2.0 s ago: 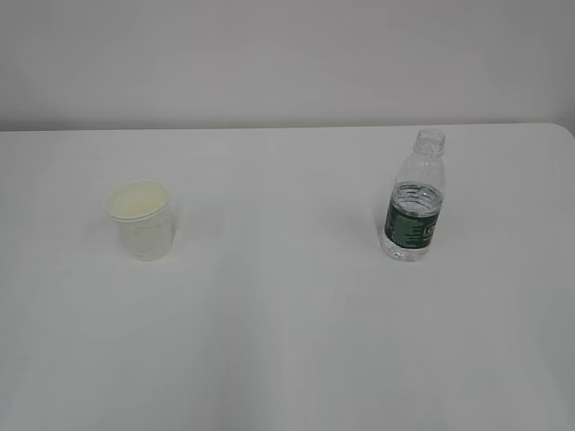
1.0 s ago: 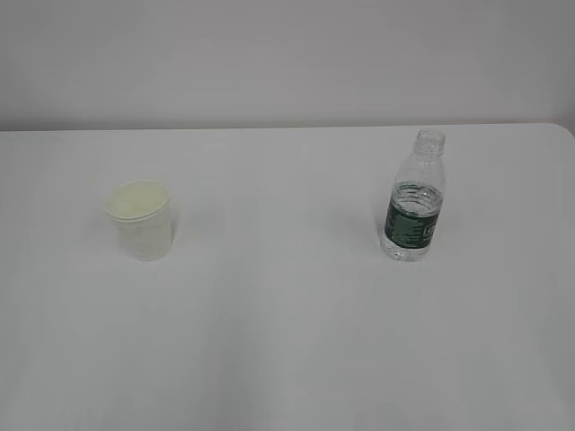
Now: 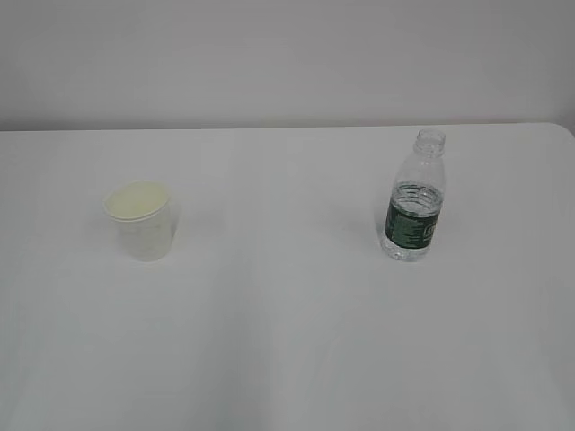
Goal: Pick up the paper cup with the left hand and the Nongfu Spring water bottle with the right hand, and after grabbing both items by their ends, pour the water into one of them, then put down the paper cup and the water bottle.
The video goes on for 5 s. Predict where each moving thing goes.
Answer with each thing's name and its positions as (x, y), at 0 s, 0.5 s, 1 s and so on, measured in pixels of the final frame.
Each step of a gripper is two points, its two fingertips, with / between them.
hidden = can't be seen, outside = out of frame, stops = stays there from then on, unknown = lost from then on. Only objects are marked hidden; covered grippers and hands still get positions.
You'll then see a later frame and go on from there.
robot's left gripper: outside outside outside outside outside outside outside/(17, 97) outside/(31, 98) (15, 114)/(59, 117) (14, 160)/(57, 164) (40, 196)/(79, 205)
robot's right gripper: outside outside outside outside outside outside outside (570, 103)/outside (526, 158)/outside (498, 198)/(545, 188) (466, 234)/(507, 225)

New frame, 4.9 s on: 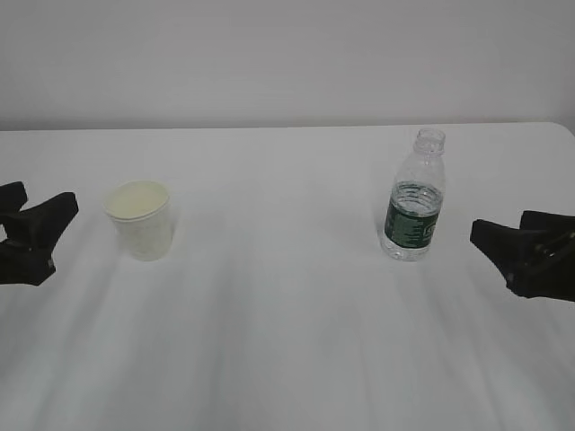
robot's left gripper: (33, 189)/(74, 197) (64, 238)/(100, 246) (75, 253)/(108, 261) (82, 253)/(114, 263) (82, 253)/(114, 263) (82, 253)/(114, 263) (79, 259)/(120, 272) (79, 267)/(123, 281) stops
robot's right gripper: (472, 229)/(514, 219) (462, 244)/(502, 235) (451, 261)/(489, 253) (443, 249)/(486, 242) (427, 250)/(466, 241) (410, 235)/(447, 223) (407, 231)/(443, 218) (403, 225)/(438, 211) (393, 230)/(426, 217) (387, 211)/(418, 199) (372, 201)/(403, 188)

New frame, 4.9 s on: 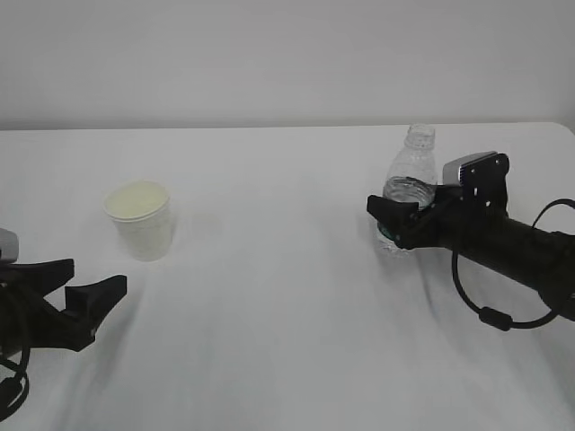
clear water bottle with green label: (408, 193) (409, 192) (412, 190) (413, 189) (414, 189) (415, 189) (417, 187) (431, 185) (452, 184) (472, 192) (478, 198)
robot's left gripper: (79, 268)/(122, 281) (80, 268)/(122, 281) (80, 268)/(122, 281) (80, 267)/(122, 280) (80, 267)/(122, 280) (80, 267)/(122, 280) (80, 267)/(122, 280) (80, 267)/(122, 280) (82, 268)/(122, 280) (85, 259)/(130, 273) (99, 249)/(147, 260)
robot's right gripper: (371, 201)/(402, 189) (373, 207)/(404, 195) (375, 207)/(404, 196) (377, 206)/(402, 197) (378, 205)/(403, 195) (380, 205)/(403, 195) (380, 206)/(404, 195) (388, 207)/(413, 195) (414, 204)/(443, 190) (431, 212)/(462, 198) (432, 217)/(464, 202)

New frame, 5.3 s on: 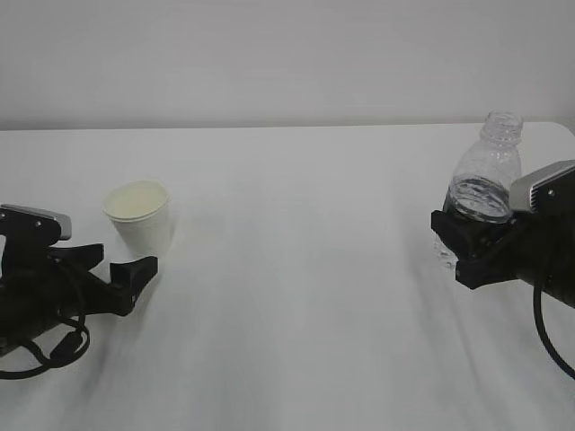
white paper cup: (140, 220) (140, 220) (140, 220) (140, 220) (141, 219) (144, 217) (172, 217) (209, 240) (273, 278) (315, 287) (360, 281)
clear water bottle with green label: (479, 196) (479, 196) (479, 196) (479, 196) (479, 196) (479, 196) (479, 197) (485, 203) (510, 206) (533, 208) (539, 213)
robot's left gripper: (109, 252)/(155, 262) (123, 235)/(168, 244) (135, 228)/(178, 237) (140, 218)/(181, 227) (144, 219)/(175, 225) (150, 220)/(178, 227) (184, 217)/(208, 229) (224, 242)/(243, 259) (291, 284)/(309, 309) (332, 286)/(349, 315) (379, 277)/(393, 313)
robot's right gripper: (433, 217)/(465, 202) (433, 217)/(465, 201) (434, 216)/(466, 201) (434, 216)/(466, 201) (434, 216)/(466, 201) (434, 216)/(466, 201) (434, 213)/(466, 197) (435, 227)/(468, 211) (458, 228)/(494, 211) (484, 232)/(522, 214) (486, 236)/(524, 217)

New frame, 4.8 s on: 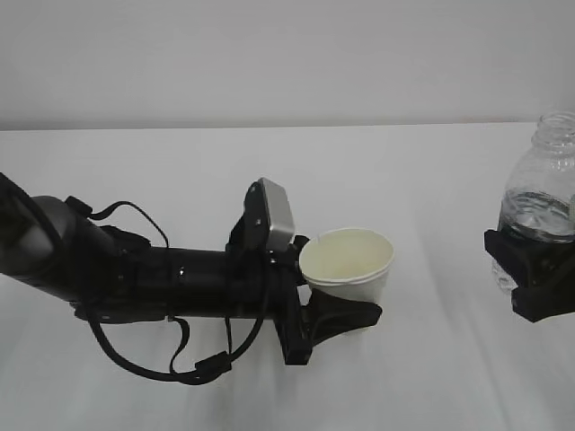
white paper cup: (348, 277) (380, 287) (395, 297) (397, 306) (398, 306) (400, 307) (401, 310) (401, 310) (401, 308) (406, 312) (416, 319)
clear water bottle with green label: (539, 211) (538, 216) (537, 221) (534, 227) (530, 232) (525, 239) (524, 239) (522, 237) (529, 228) (537, 222) (540, 224)
robot's left gripper: (367, 280)/(381, 315) (399, 284)/(413, 323) (409, 305)/(422, 346) (409, 310)/(422, 352) (411, 310)/(423, 352) (415, 311)/(428, 353) (417, 314)/(429, 357) (417, 314)/(429, 357) (417, 312)/(429, 354) (417, 312)/(429, 354) (445, 334)/(457, 382)
robot's right gripper: (486, 236)/(524, 217) (486, 239)/(525, 218) (490, 249)/(525, 221) (495, 250)/(528, 217) (498, 253)/(525, 214) (500, 254)/(524, 212) (500, 251)/(523, 208) (500, 247)/(521, 204) (501, 241)/(522, 197) (524, 226)/(547, 179) (526, 230)/(545, 183)

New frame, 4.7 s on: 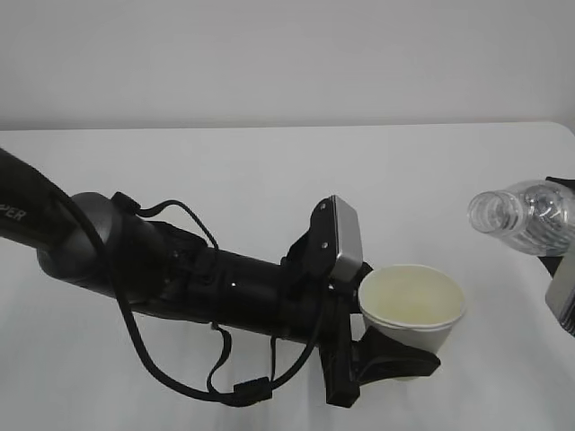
white paper cup: (411, 316) (419, 322) (427, 327) (427, 326) (427, 326) (428, 326) (428, 325) (428, 322) (427, 322) (427, 316) (427, 315)
robot's left gripper: (426, 320)/(438, 364) (444, 332)/(456, 379) (443, 331)/(456, 378) (443, 330)/(456, 377) (443, 330)/(456, 377) (443, 329)/(457, 376) (443, 329)/(457, 376) (443, 327)/(457, 373) (443, 327)/(457, 372) (443, 320)/(458, 365) (443, 319)/(458, 363)
robot's right gripper: (525, 229)/(547, 182) (527, 231)/(544, 183) (529, 231)/(543, 183) (535, 230)/(548, 183) (536, 229)/(548, 181) (536, 223)/(548, 175) (537, 216)/(548, 170) stops

